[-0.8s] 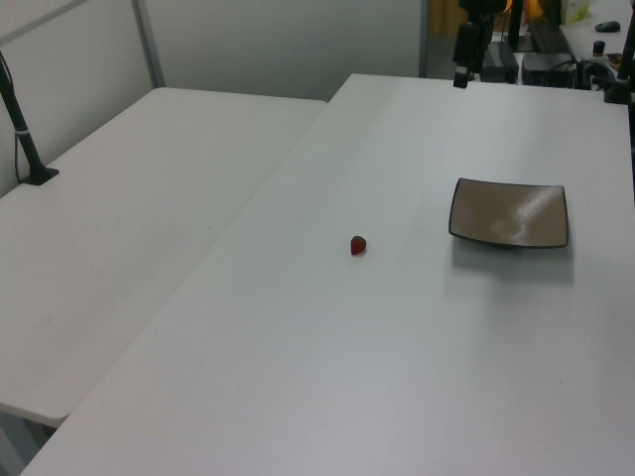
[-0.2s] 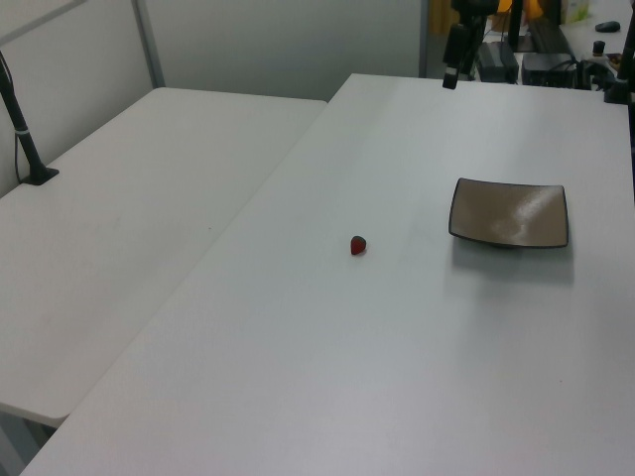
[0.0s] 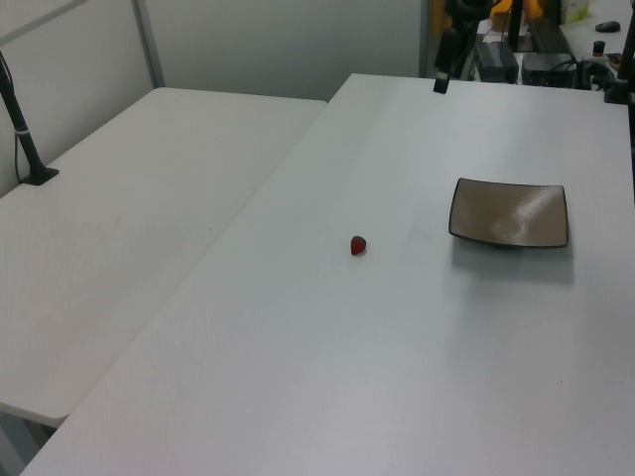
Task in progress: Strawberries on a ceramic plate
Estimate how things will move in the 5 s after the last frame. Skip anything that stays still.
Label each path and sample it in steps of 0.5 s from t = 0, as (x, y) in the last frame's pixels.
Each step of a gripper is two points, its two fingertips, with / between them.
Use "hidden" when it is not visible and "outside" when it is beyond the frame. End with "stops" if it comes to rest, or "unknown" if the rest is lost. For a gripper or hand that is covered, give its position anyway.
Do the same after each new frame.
red strawberry: (358, 245) (358, 245) (358, 245) (358, 245) (358, 245) (358, 245) (358, 245) (358, 245) (372, 212) (410, 176) (468, 166)
gripper: (451, 81)/(437, 95) (411, 119)/(397, 136) (392, 145)/(379, 163) (377, 185)/(366, 207) (360, 201)/(349, 225) (363, 220)/(354, 246) (359, 237)/(353, 259) (357, 245)/(354, 256) (356, 223)/(353, 233) (408, 173)/(406, 183) (477, 160)/(481, 168)

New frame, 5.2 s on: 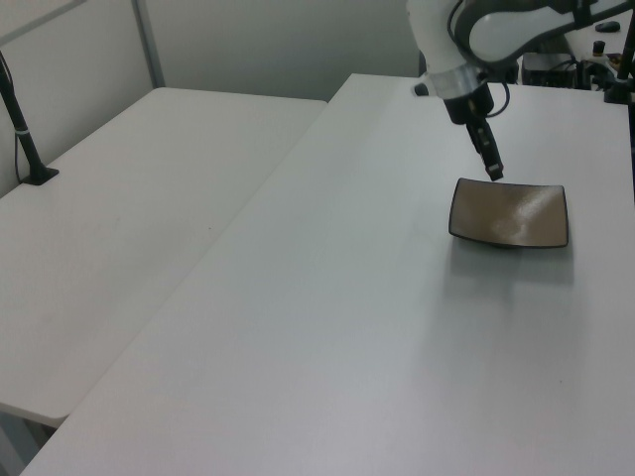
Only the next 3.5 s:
red strawberry: (494, 169) (504, 203) (501, 219) (512, 231) (498, 227) (502, 229) stops
gripper: (495, 173)/(499, 181) (502, 206)/(507, 215) (498, 218)/(503, 229) (490, 191)/(501, 214) (471, 139)/(473, 162) (472, 96)/(470, 116) (480, 73)/(476, 91) (484, 66)/(478, 81)

